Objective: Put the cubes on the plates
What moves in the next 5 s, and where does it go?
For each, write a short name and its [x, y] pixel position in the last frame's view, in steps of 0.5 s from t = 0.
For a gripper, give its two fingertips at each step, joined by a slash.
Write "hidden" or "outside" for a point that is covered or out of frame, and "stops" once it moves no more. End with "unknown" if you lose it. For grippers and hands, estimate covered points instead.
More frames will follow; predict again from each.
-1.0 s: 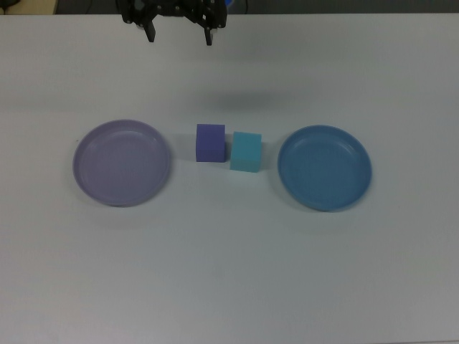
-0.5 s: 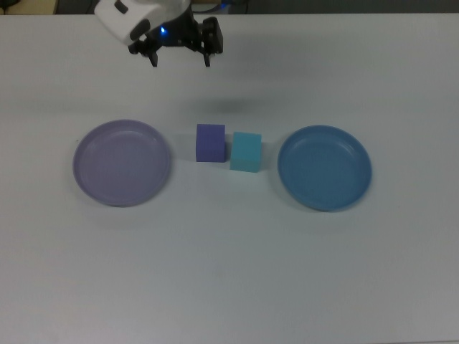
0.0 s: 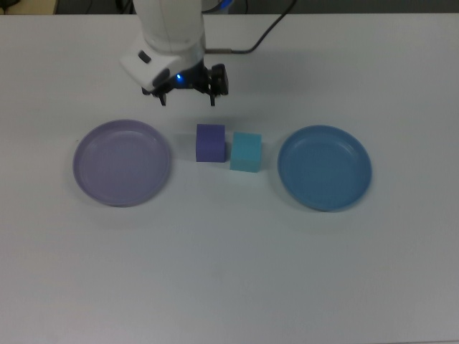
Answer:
purple cube: [211, 143] [211, 143] [211, 143] [207, 145] [174, 145] [127, 146] [125, 153] stops
gripper: [166, 102]/[210, 103] [178, 129]/[220, 131] [190, 135]/[230, 137] [196, 138]/[223, 140] [163, 135]/[189, 140] [112, 134]/[136, 142] [101, 132]/[140, 146] [156, 106]/[200, 117] [218, 122]/[258, 138] [234, 140]/[272, 156] [237, 146]/[262, 157]

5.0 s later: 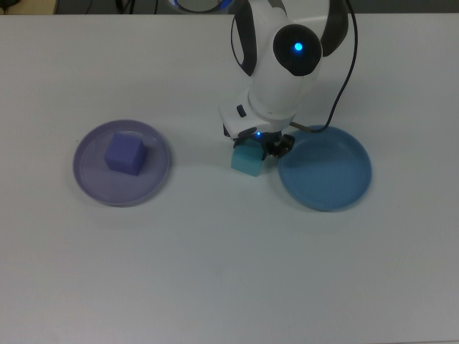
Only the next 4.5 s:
teal cube: [249, 155] [255, 153] [294, 146] [313, 166] stops
gripper: [237, 146]/[262, 157] [242, 142]/[267, 153] [281, 136]/[306, 147] [275, 131]/[314, 148] [222, 102]/[265, 116] [121, 56]/[169, 65] [103, 34]/[153, 43] stops

